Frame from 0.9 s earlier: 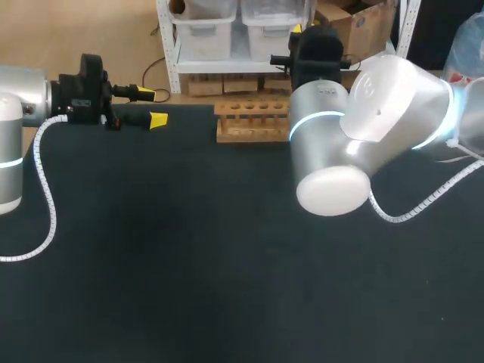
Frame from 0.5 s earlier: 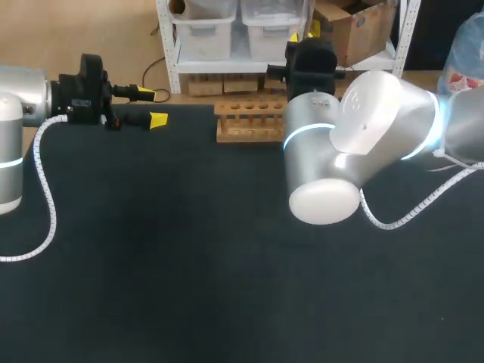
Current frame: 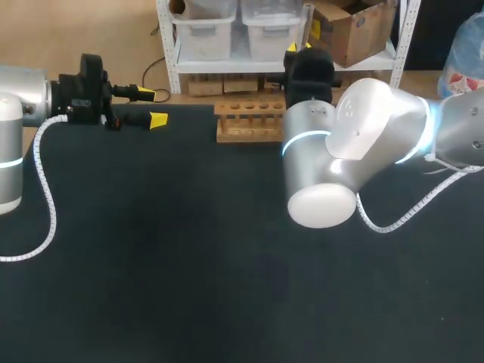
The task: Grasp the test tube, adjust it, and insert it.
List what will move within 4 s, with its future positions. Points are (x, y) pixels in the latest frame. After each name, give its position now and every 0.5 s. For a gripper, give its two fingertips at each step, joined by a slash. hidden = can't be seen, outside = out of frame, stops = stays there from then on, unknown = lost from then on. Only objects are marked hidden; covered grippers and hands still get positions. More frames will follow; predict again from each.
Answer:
clear glass test tube: (299, 53) (302, 57) (301, 61) (301, 64) (299, 70) (294, 79) (292, 83) (292, 85) (291, 87)
robot's right gripper: (296, 47)/(306, 47) (299, 51)/(308, 52) (298, 51)/(307, 52) (298, 56)/(307, 57) (295, 64)/(304, 65) (291, 72)/(300, 73) (288, 77)/(297, 78) (289, 81)/(298, 83) (284, 82)/(300, 84)

